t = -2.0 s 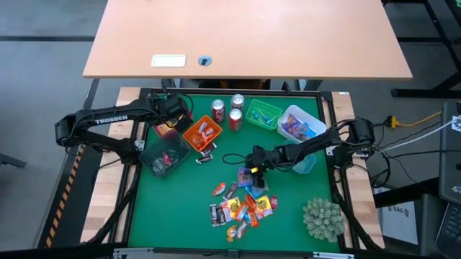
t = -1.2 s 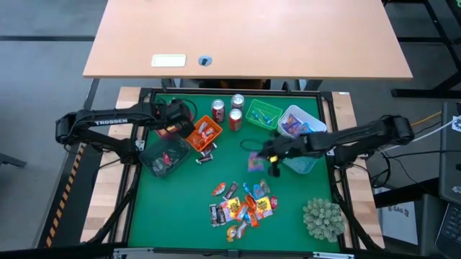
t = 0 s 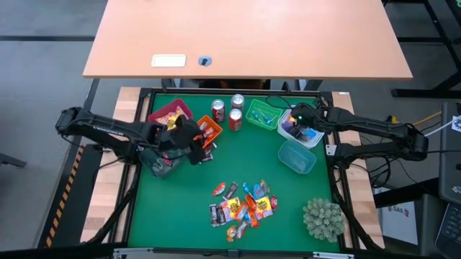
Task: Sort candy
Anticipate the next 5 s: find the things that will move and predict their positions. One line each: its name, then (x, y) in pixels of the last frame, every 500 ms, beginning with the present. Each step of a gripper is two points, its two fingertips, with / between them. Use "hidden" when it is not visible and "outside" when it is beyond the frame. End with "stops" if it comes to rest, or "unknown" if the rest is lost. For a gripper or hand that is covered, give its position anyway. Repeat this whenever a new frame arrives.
brown mini chocolate bar: (205, 159) (205, 159) hidden hidden hidden hidden hidden hidden (233, 156) (238, 156) (242, 157)
robot's left gripper: (206, 133)/(208, 138) (210, 152)/(211, 157) (210, 161)/(211, 166) (207, 160)/(208, 164) (209, 158)/(211, 162) (207, 153)/(209, 157) (205, 156)/(206, 161) (207, 159)/(207, 160) (228, 160)/(228, 161) (243, 157)/(244, 158) (244, 160)/(244, 161)
robot's right gripper: (298, 116)/(299, 116) (297, 118)/(299, 115) (295, 120)/(301, 114) (295, 120)/(301, 114) (295, 120)/(300, 114) (293, 123)/(298, 117) (293, 124)/(298, 117) (293, 124)/(297, 118) (273, 133)/(274, 126) (256, 154)/(253, 145) (246, 161)/(245, 151)

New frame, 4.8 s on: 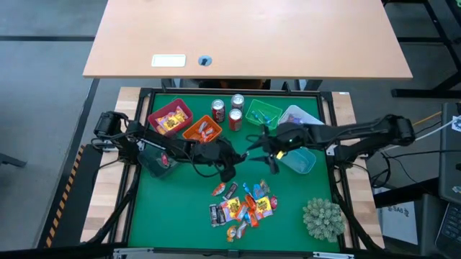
brown mini chocolate bar: (242, 156) (242, 157) (243, 158) (255, 154) (277, 150) (287, 150) stops
robot's left gripper: (243, 158)/(244, 159) (244, 162)/(244, 163) (244, 161)/(244, 163) (243, 157)/(245, 162) (243, 157)/(245, 162) (241, 154)/(242, 159) (226, 146)/(226, 152) (212, 150)/(213, 156) stops
robot's right gripper: (249, 160)/(247, 150) (245, 162)/(244, 153) (245, 158)/(245, 158) (256, 155)/(256, 154) (285, 151)/(285, 150) (295, 152)/(295, 150) (296, 149)/(296, 142) (255, 146)/(256, 137) (219, 151)/(220, 142) (216, 150)/(217, 143) (214, 151)/(216, 144)

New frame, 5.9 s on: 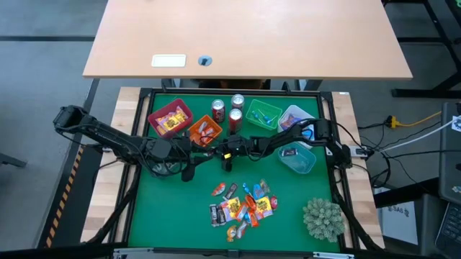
brown mini chocolate bar: (209, 151) (210, 152) (235, 158) (255, 164) hidden hidden hidden hidden hidden (297, 164) (297, 164)
robot's left gripper: (212, 151)/(212, 157) (212, 151)/(212, 157) (212, 152)/(212, 158) (213, 167)/(213, 173) (217, 176)/(217, 181) (217, 199)/(215, 206) (219, 220)/(215, 226) (215, 220)/(211, 224) (216, 217)/(211, 221) (216, 218)/(215, 220) (218, 219)/(218, 220)
robot's right gripper: (215, 155)/(216, 151) (216, 154)/(216, 153) (239, 158)/(239, 158) (279, 158)/(279, 158) (302, 155)/(302, 154) (304, 157)/(305, 155) (302, 161)/(304, 153) (294, 162)/(296, 154) (287, 163)/(289, 156) (272, 166)/(274, 158) (265, 167)/(267, 159)

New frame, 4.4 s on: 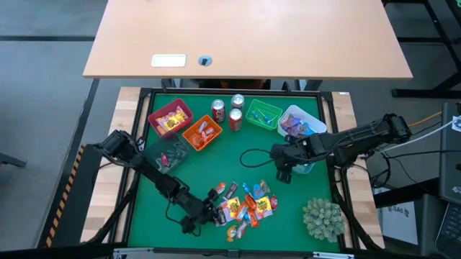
brown mini chocolate bar: (216, 216) (218, 215) (228, 200) (244, 181) (250, 167) (251, 166) (251, 166) (256, 164) (274, 155) hidden hidden
robot's left gripper: (216, 217)/(213, 220) (217, 219)/(217, 220) (230, 203)/(229, 205) (241, 179)/(241, 181) (245, 167)/(245, 168) (246, 166)/(246, 167) (246, 166)/(246, 167) (246, 164)/(246, 168) (245, 163)/(246, 170) (245, 168)/(245, 176) (242, 178)/(241, 186)
robot's right gripper: (275, 165)/(277, 158) (265, 166)/(268, 158) (258, 172)/(258, 164) (253, 172)/(253, 164) (252, 172)/(251, 163) (251, 169)/(251, 166) (251, 168)/(251, 167) (253, 167)/(253, 167) (287, 154)/(287, 154) (299, 152)/(300, 150) (299, 154)/(300, 148)

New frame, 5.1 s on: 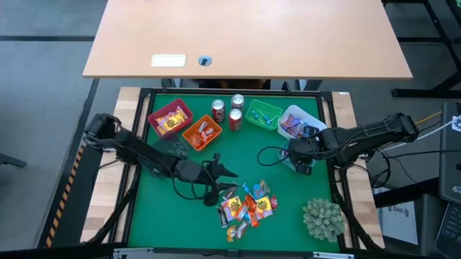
orange and silver wrapped candy: (219, 189) (219, 189) (220, 188) (223, 189) (224, 187) (227, 186) (229, 185) (230, 184) (230, 183) (231, 183) (232, 172)
robot's left gripper: (238, 178)/(238, 185) (216, 188)/(217, 195) (215, 191)/(216, 198) (216, 190)/(217, 195) (220, 189)/(221, 194) (222, 188)/(222, 188) (224, 188)/(224, 188) (226, 186)/(226, 188) (227, 182)/(228, 189) (229, 181)/(230, 188) (230, 180)/(230, 181)
robot's right gripper: (298, 155)/(299, 148) (287, 156)/(289, 150) (271, 160)/(273, 154) (264, 163)/(265, 157) (264, 163)/(265, 157) (264, 163)/(264, 157) (264, 163)/(265, 157) (262, 169)/(262, 163) (261, 172)/(262, 165) (261, 173)/(261, 167) (261, 176)/(261, 169)

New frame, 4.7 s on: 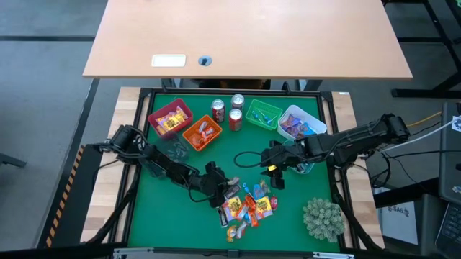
orange and silver wrapped candy: (232, 182) (232, 165) (212, 133) (207, 127) (206, 128) hidden (207, 129) stops
blue candy packet: (260, 189) (260, 189) (260, 189) (260, 189) (260, 189) (260, 189) (260, 189) (264, 185) (268, 182) (270, 180) hidden
robot's left gripper: (229, 182)/(230, 186) (229, 168)/(229, 170) (209, 125)/(210, 127) (203, 121)/(205, 123) (204, 123)/(208, 128) (224, 132)/(226, 138) (226, 161)/(226, 169) (223, 174)/(222, 181) stops
robot's right gripper: (261, 174)/(261, 167) (261, 177)/(261, 170) (261, 177)/(261, 170) (261, 177)/(261, 170) (261, 177)/(261, 170) (261, 178)/(261, 172) (261, 188)/(261, 177) (263, 189)/(262, 180) (267, 183)/(266, 182) (277, 162)/(277, 161) (296, 130)/(296, 129)

